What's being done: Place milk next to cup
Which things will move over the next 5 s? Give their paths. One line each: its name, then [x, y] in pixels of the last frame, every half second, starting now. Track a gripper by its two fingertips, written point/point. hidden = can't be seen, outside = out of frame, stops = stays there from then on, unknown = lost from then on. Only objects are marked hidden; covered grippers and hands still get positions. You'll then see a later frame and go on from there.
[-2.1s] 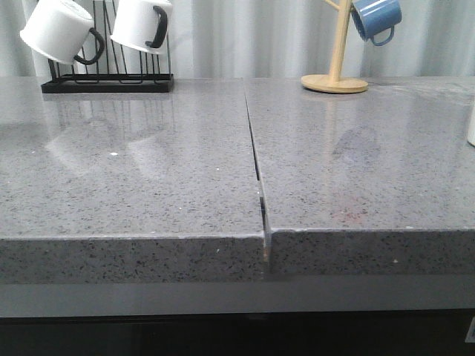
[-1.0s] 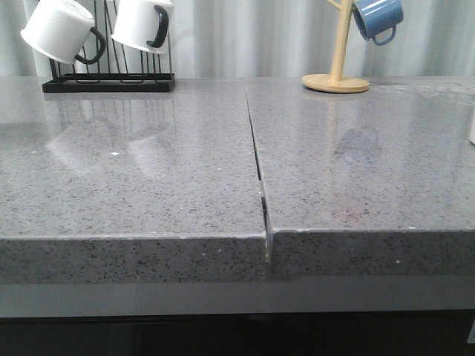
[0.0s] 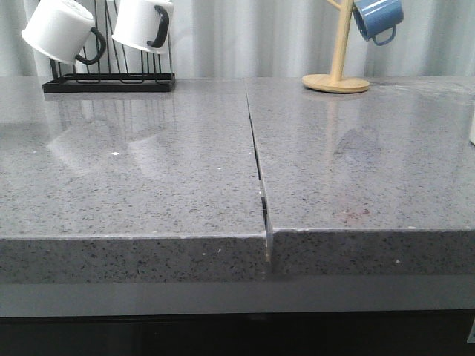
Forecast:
white HOME mug: [473, 125] [473, 125] [473, 125] hidden [383, 63] [284, 87] [263, 102] stops
robot's right gripper: outside outside outside outside [399, 77]/[403, 77] [306, 111]/[309, 110] [289, 114]/[308, 113] [304, 106]/[328, 104] [413, 53]/[413, 53] outside outside

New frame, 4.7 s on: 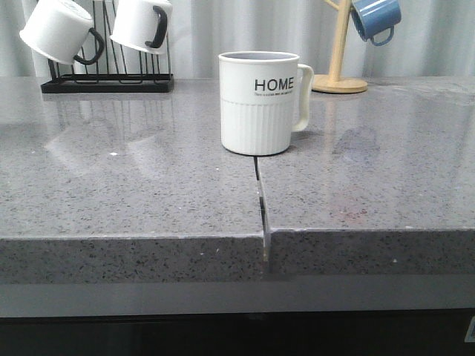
blue and white milk carton: hidden hidden hidden hidden hidden hidden hidden hidden hidden [30, 61] [127, 61]
robot's left gripper: outside outside outside outside outside outside outside outside outside outside/[33, 17] [119, 27]/[156, 23]

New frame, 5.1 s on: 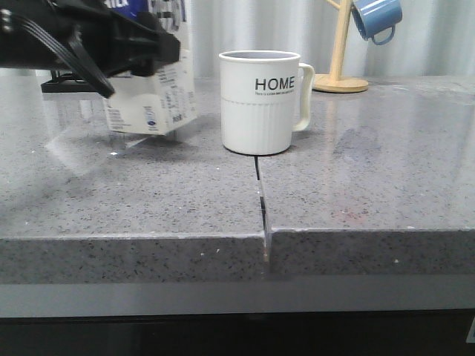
blue and white milk carton: [146, 63] [176, 70] [167, 72] [163, 73] [164, 73] [170, 73] [174, 73] [177, 72] [177, 72] [175, 72] [173, 73]
robot's left gripper: [134, 31]/[171, 28] [156, 39]/[198, 36] [130, 33]/[180, 29] [82, 13]/[138, 3] outside outside stops

